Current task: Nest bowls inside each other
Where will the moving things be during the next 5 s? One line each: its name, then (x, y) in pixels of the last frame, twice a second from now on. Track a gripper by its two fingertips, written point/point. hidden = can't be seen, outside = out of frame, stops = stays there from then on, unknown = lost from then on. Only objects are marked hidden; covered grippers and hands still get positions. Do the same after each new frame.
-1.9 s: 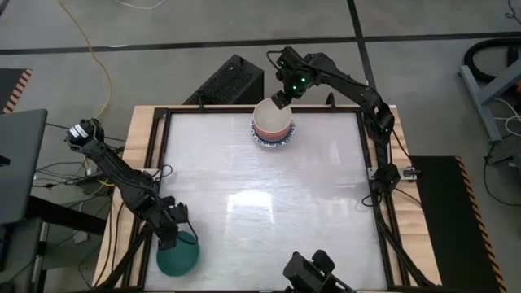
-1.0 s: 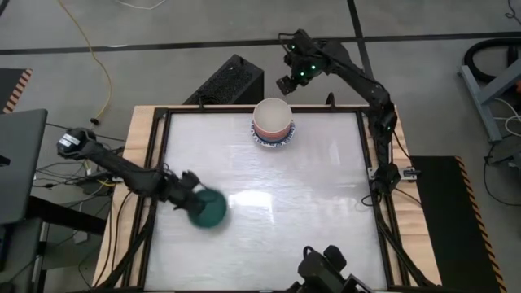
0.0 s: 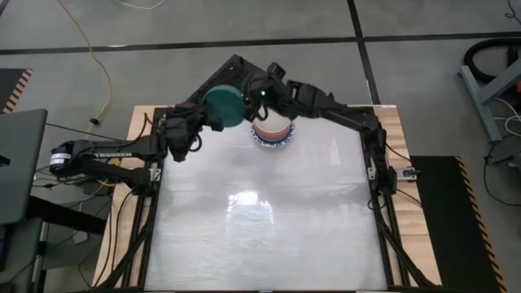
teal bowl: (224, 107) (221, 98) (224, 97) (231, 102) (239, 107) (258, 98) (268, 99) (270, 107) (273, 113) stops
robot's left gripper: (206, 100)/(206, 100) (201, 91)/(201, 91) (201, 89)/(201, 89) (209, 89)/(209, 89) (218, 91)/(225, 95) (213, 90)/(226, 99) (206, 93)/(218, 102) (207, 97)/(219, 106) (207, 98)/(219, 106) (208, 102)/(220, 110) (209, 103)/(220, 110)
robot's right gripper: (245, 91)/(253, 80) (235, 88)/(245, 76) (238, 85)/(247, 74) (247, 83)/(248, 81) (251, 90)/(251, 90) (270, 87)/(270, 87) (282, 87)/(282, 87) (280, 105)/(280, 105) (282, 109)/(282, 109) (283, 110)/(285, 109) (283, 111)/(290, 109)

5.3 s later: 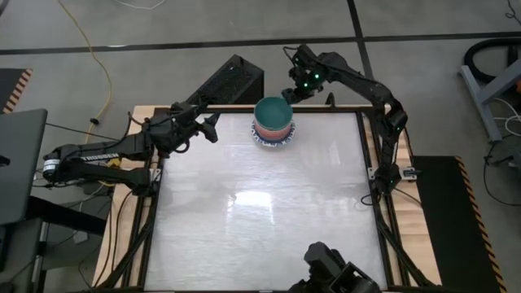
robot's left gripper: (208, 103)/(220, 111) (205, 108)/(213, 118) (185, 103)/(189, 111) (186, 117)/(188, 127) (188, 128)/(185, 142) (182, 135)/(179, 148) (186, 144)/(184, 154) (189, 149)/(189, 160) (200, 157)/(199, 168) (204, 157)/(203, 167) (203, 152)/(204, 163)
robot's right gripper: (286, 104)/(294, 101) (276, 89)/(280, 81) (295, 128)/(294, 114) (308, 160)/(305, 146) (331, 159)/(326, 146) (341, 165)/(336, 153) (347, 167)/(342, 156) (335, 171)/(331, 160) (332, 172)/(330, 161) stops

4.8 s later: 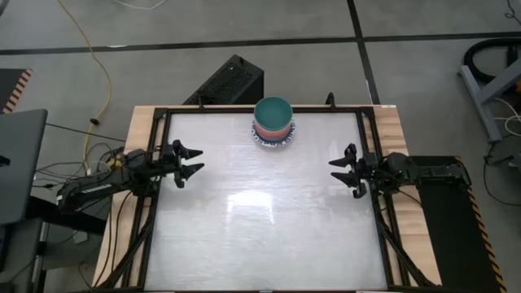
robot's left gripper: (203, 154)/(204, 165) (203, 152)/(205, 164) (202, 149)/(205, 163) (200, 148)/(202, 162) (203, 161)/(203, 175) (204, 166)/(203, 181) (204, 165)/(204, 179) (203, 164)/(203, 178) (204, 168)/(203, 183) stops
robot's right gripper: (330, 174)/(328, 163) (328, 176)/(326, 165) (327, 177)/(326, 165) (328, 173)/(327, 161) (327, 172)/(326, 161) (326, 173)/(326, 162) (326, 174)/(325, 164) (340, 160)/(338, 149) (328, 165)/(327, 155) (327, 174)/(325, 164) (327, 174)/(328, 163)

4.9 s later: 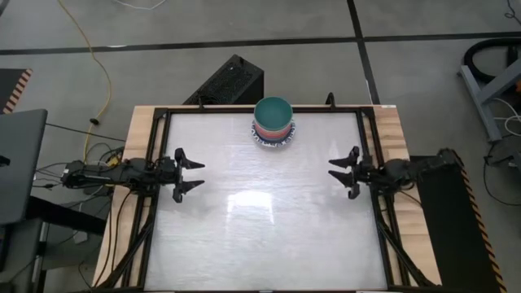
robot's right gripper: (327, 172)/(328, 162) (328, 185)/(327, 173) (329, 192)/(326, 181) (328, 189)/(325, 177) stops

